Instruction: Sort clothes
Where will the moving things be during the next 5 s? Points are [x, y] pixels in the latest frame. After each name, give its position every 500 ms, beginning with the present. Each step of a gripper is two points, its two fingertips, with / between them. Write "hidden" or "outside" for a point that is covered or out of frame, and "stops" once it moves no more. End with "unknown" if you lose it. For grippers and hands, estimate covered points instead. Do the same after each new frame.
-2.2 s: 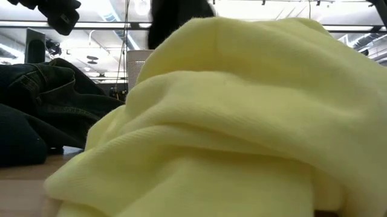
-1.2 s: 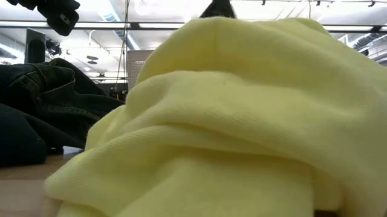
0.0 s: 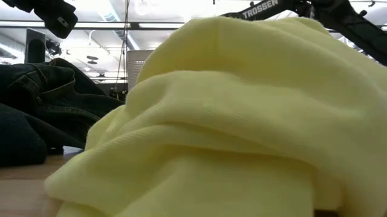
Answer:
yellow shirt: [233, 127] [233, 127] [233, 127] [233, 127] [233, 127] [233, 127] [233, 127] [233, 127] [233, 128] [232, 130] [211, 94]
robot's left gripper: [73, 11]/outside [73, 10]/outside [73, 10]/outside outside outside outside outside [116, 5]/outside [117, 7]/outside [117, 8]/outside [106, 21]/[97, 10]
robot's right gripper: [190, 102]/[194, 103] [189, 74]/[199, 80] [204, 17]/[212, 26] outside outside outside [276, 13]/[269, 37] outside/[258, 33] [211, 9]/[195, 59] [212, 87]/[210, 95] outside/[209, 1]

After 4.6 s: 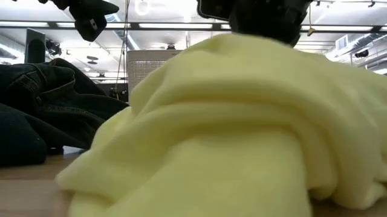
yellow shirt: [232, 131] [206, 84] [179, 53] [164, 29] [189, 39] [201, 60] [201, 80] stops
robot's left gripper: [116, 9]/outside [101, 22]/[92, 11] outside outside outside outside outside outside outside outside outside
robot's right gripper: [216, 83]/[215, 86] outside outside outside outside [205, 10]/[206, 10] [205, 48]/[210, 50] [201, 37]/[210, 42] [212, 16]/[221, 23] outside outside

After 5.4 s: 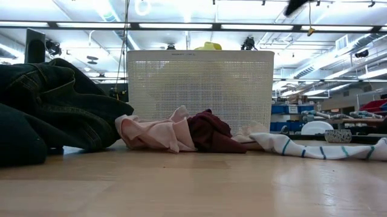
dark blue jeans: [48, 112] [48, 112] [48, 112] [48, 112] [53, 95] [57, 78] [72, 67] [88, 67] [87, 65] [99, 71] [102, 76]
light pink garment: [158, 132] [158, 132] [158, 132] [158, 132] [157, 132] [155, 132] [156, 129] [154, 125] [145, 129] stops
maroon garment: [212, 134] [212, 134] [212, 134] [212, 134] [212, 134] [212, 134] [208, 134] [200, 133] stops
robot's left gripper: outside outside [81, 20]/[80, 13] [65, 62]/[65, 59] [61, 88]/[62, 85] [76, 48]/[76, 48] outside outside outside outside [180, 5]/[180, 5]
robot's right gripper: outside/[288, 6] [319, 12]/[312, 31] outside/[284, 14] outside/[269, 7] outside/[268, 5] outside/[268, 5] outside/[265, 8] outside/[264, 10] outside/[264, 10] stops

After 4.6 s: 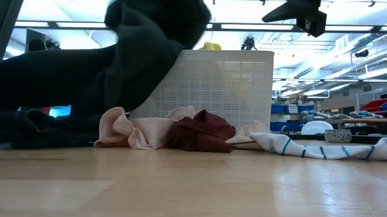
dark blue jeans: [102, 72] [102, 77] [100, 79] [99, 80] [98, 81] [98, 81] [98, 81] [98, 81] [98, 81] [98, 78] [102, 71]
robot's left gripper: outside [182, 13]/[182, 13] [193, 65]/[193, 65] [193, 85]/[196, 83] [194, 57]/[200, 51] [176, 4]/outside outside [81, 29]/[83, 18] [54, 55]/[56, 50] [46, 51]/[46, 51] outside
robot's right gripper: outside/[263, 11] outside/[263, 12] outside/[262, 15] [248, 18]/[254, 38] [249, 8]/[254, 29] [248, 4]/[253, 25] outside/[244, 15] outside/[241, 17] stops

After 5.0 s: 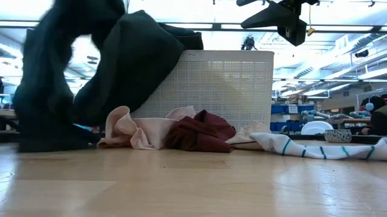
dark blue jeans: [102, 71] [114, 73] [126, 76] [130, 78] [132, 80] [133, 81] [134, 82] stops
robot's left gripper: outside outside outside outside [206, 25]/[206, 25] [239, 60]/[239, 60] [243, 76]/[243, 76] [244, 64]/[247, 57] [217, 36]/[219, 32] [185, 3]/outside outside
robot's right gripper: outside/[241, 17] outside/[239, 15] outside/[240, 14] outside/[242, 11] outside/[242, 14] outside/[249, 8] outside/[258, 4] outside/[259, 5] outside/[258, 4] outside/[254, 6] outside/[253, 5]

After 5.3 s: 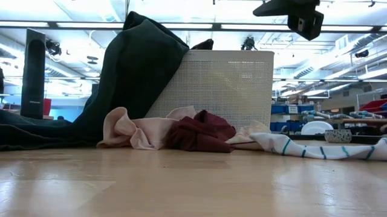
dark blue jeans: [133, 84] [133, 84] [133, 84] [133, 84] [133, 84] [133, 84] [133, 84] [133, 85] [132, 85] [142, 70] [154, 52]
robot's left gripper: outside [85, 36]/[88, 34] [71, 30]/[72, 26] [56, 32]/[54, 24] [64, 36]/[60, 25] [22, 97]/[21, 90] [13, 116]/[10, 115] [39, 131]/[32, 135] [32, 135]/[31, 135] [67, 41]/[67, 41] outside
robot's right gripper: outside/[253, 3] outside outside/[252, 2] outside/[245, 11] outside/[243, 15] outside/[240, 13] outside/[240, 12] outside/[241, 11] outside/[240, 7] outside/[247, 19] outside/[248, 20]

